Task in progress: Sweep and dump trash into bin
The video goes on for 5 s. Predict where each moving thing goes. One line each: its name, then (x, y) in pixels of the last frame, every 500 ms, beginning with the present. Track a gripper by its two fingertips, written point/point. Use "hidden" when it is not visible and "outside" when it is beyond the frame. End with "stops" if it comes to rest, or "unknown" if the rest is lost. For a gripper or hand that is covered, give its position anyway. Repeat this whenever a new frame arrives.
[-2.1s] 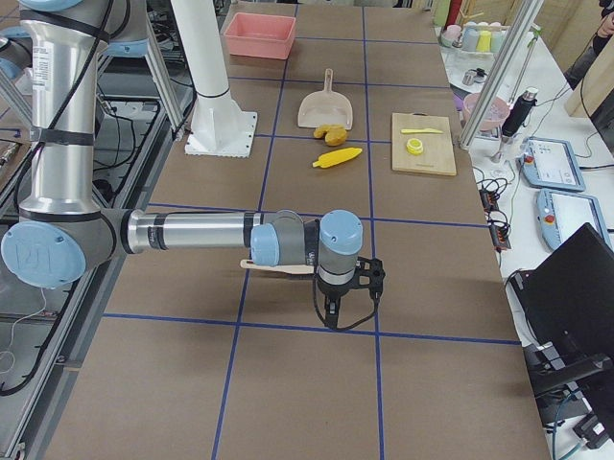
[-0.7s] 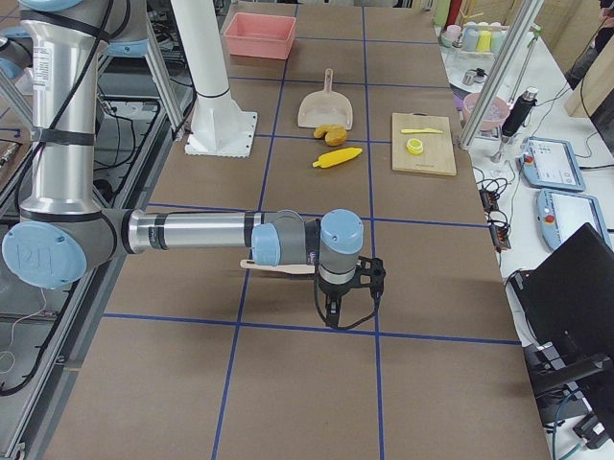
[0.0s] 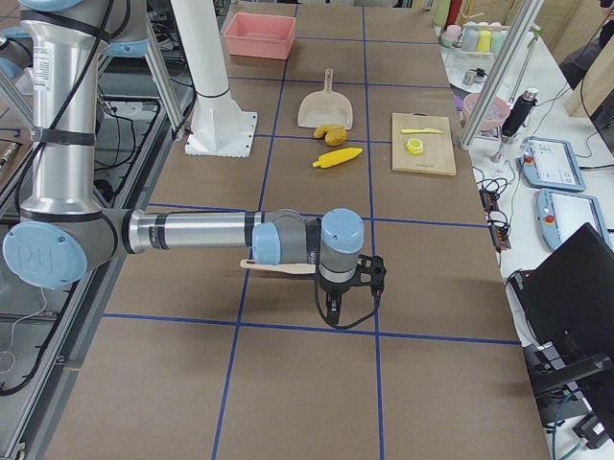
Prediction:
robot's left gripper: outside/(326, 7) outside/(327, 7) outside/(327, 6) outside/(329, 1) outside (347, 9)/(340, 13) (346, 38)/(329, 38) (351, 50)/(332, 50) (354, 54)/(335, 56) (345, 62)/(326, 63) (339, 72)/(321, 73)
robot's right gripper: (333, 285)/(332, 318) (336, 278)/(334, 311) (337, 277)/(335, 309) (338, 275)/(338, 306) (327, 252)/(328, 281) (304, 237)/(304, 264) (285, 247)/(284, 274) (274, 252)/(273, 278) (268, 254)/(267, 279) (262, 256)/(260, 281) (256, 257)/(254, 279)

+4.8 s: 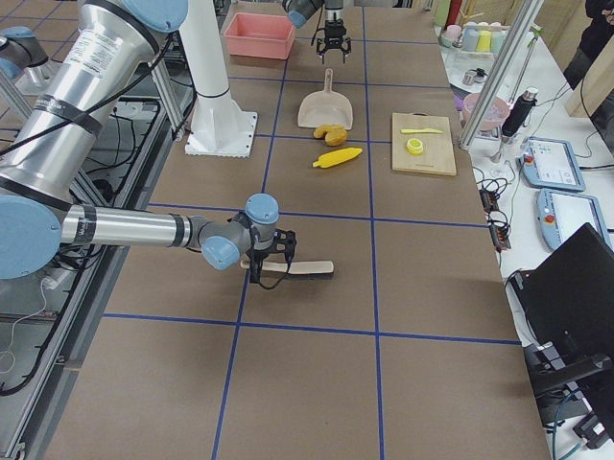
beige hand brush with black bristles: (291, 268) (291, 268) (291, 268) (291, 268) (292, 265) (302, 245) (331, 206) (332, 184) (331, 169) (324, 167) (322, 160)
robot's left gripper: (342, 67)/(323, 67) (333, 78)/(314, 79) (329, 83)/(310, 83) (333, 86)/(314, 87) (334, 88)/(316, 89) (334, 88)/(316, 90) (334, 89)/(316, 90) (334, 89)/(316, 91) (333, 89)/(317, 91) (331, 91)/(319, 92) (327, 92)/(322, 93)
robot's right gripper: (257, 256)/(255, 280) (259, 260)/(258, 281) (266, 261)/(265, 281) (269, 264)/(269, 279) (270, 267)/(269, 274) (281, 244)/(281, 251) (308, 211)/(310, 217) (316, 179)/(318, 184) (310, 171)/(311, 176) (305, 169)/(306, 173) (300, 166)/(301, 170)

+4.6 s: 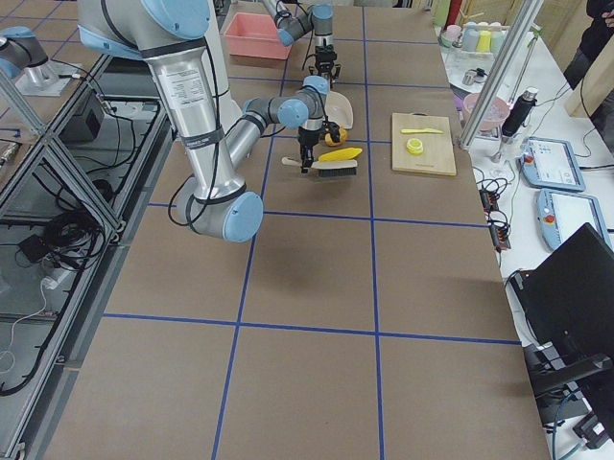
beige hand brush with black bristles: (322, 167) (322, 158) (322, 149) (320, 139) (316, 128) (312, 120) (311, 118) (309, 117) (307, 119) (304, 123) (303, 128)
yellow corn cob: (339, 155) (340, 149) (341, 143) (341, 135) (338, 124) (336, 116) (335, 115) (335, 114) (335, 115) stops
brown toy potato: (336, 137) (335, 134) (335, 131) (335, 126) (336, 115) (337, 108) stops
tan toy ginger root: (326, 130) (325, 128) (325, 126) (325, 122) (326, 111) (327, 104) stops
robot's right gripper: (303, 169)/(304, 173) (299, 164)/(300, 168) (302, 155)/(303, 159) (302, 139)/(303, 143) (295, 128)/(295, 132) (295, 119)/(295, 123) (294, 111)/(294, 115) (292, 114)/(293, 119) (289, 119)/(289, 124) (286, 124)/(286, 129) (285, 130)/(285, 134)

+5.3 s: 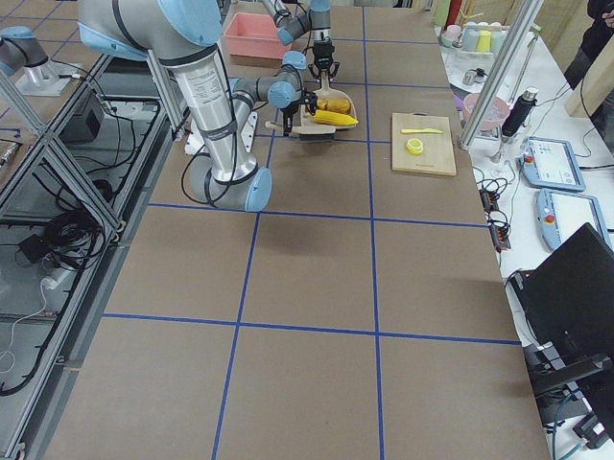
beige hand brush with black bristles: (303, 131) (302, 140) (305, 161) (308, 197) (307, 229) (304, 242) stops
beige dustpan: (328, 105) (329, 99) (327, 85) (321, 67) (319, 52) (326, 39) (320, 25) (309, 15) (290, 8) (266, 10) (251, 13)
yellow corn cob: (334, 119) (336, 110) (335, 93) (327, 73) (324, 55) (331, 41) (325, 28) (313, 16) (294, 9) (270, 12) (256, 18)
brown toy potato: (339, 106) (339, 99) (338, 84) (332, 65) (329, 48) (332, 34) (326, 21) (315, 10) (295, 2) (270, 3) (256, 7)
tan toy ginger root: (325, 103) (323, 98) (321, 84) (312, 68) (309, 52) (316, 39) (312, 27) (300, 15) (280, 6) (257, 7) (243, 10)
robot's left gripper: (324, 91)/(324, 91) (324, 88)/(324, 88) (322, 79)/(321, 79) (312, 58)/(312, 58) (307, 45)/(307, 45) (310, 35)/(310, 35) (301, 21)/(301, 22) (297, 7)/(297, 7) outside/(269, 0) outside outside
robot's right gripper: (285, 133)/(285, 137) (282, 141)/(283, 145) (285, 161)/(286, 165) (289, 197)/(290, 202) (285, 235)/(285, 241) (282, 240)/(282, 246) (281, 242)/(281, 248) (281, 243)/(280, 249) (283, 229)/(282, 250) (306, 224)/(304, 249) (319, 241)/(322, 268)

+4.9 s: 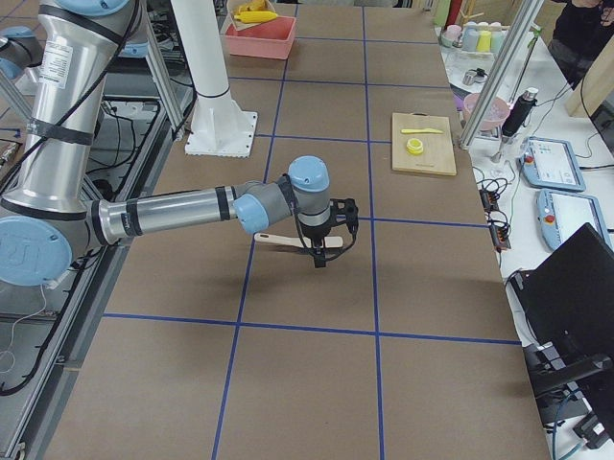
beige dustpan: (252, 13) (244, 13) (237, 13) (237, 12) (236, 11) (236, 10) (241, 10) (245, 10) (256, 8) (272, 6) (287, 11)
yellow corn cob: (256, 16) (257, 27) (257, 37) (257, 37) (257, 37) (257, 37) (262, 37) (266, 37) stops
brown toy potato: (257, 6) (251, 12) (245, 17) (246, 20) (247, 23) (248, 25) hidden hidden hidden hidden hidden
tan toy ginger root: (245, 9) (237, 15) (230, 21) (230, 25) (230, 28) (230, 32) hidden hidden hidden hidden hidden
robot's right gripper: (318, 238)/(321, 265) (319, 257)/(321, 287) (316, 265)/(317, 296) (312, 278)/(313, 310) (323, 283)/(323, 315) (329, 280)/(328, 312) stops

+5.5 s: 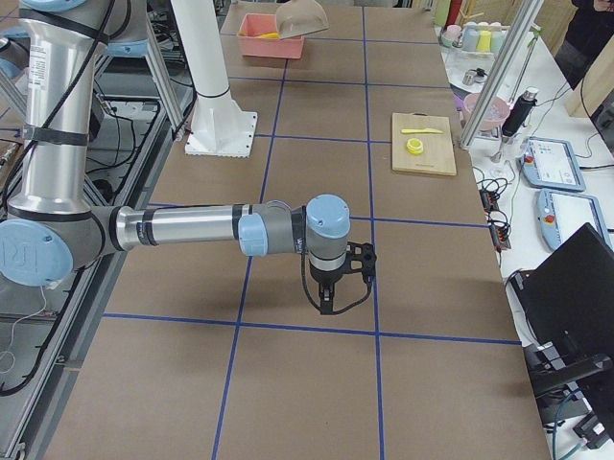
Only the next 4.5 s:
beige dustpan: (300, 16) (307, 33) (314, 51) (320, 67) (325, 82) (330, 96) (332, 105) (331, 108) stops
robot's left gripper: (294, 5)/(294, 5) (300, 19)/(300, 19) (309, 39)/(309, 39) (327, 60)/(327, 60) (335, 74)/(335, 74) (339, 86)/(339, 86) (334, 91)/(334, 91) (334, 94)/(333, 94) (335, 95)/(331, 95) (342, 90)/(323, 89)

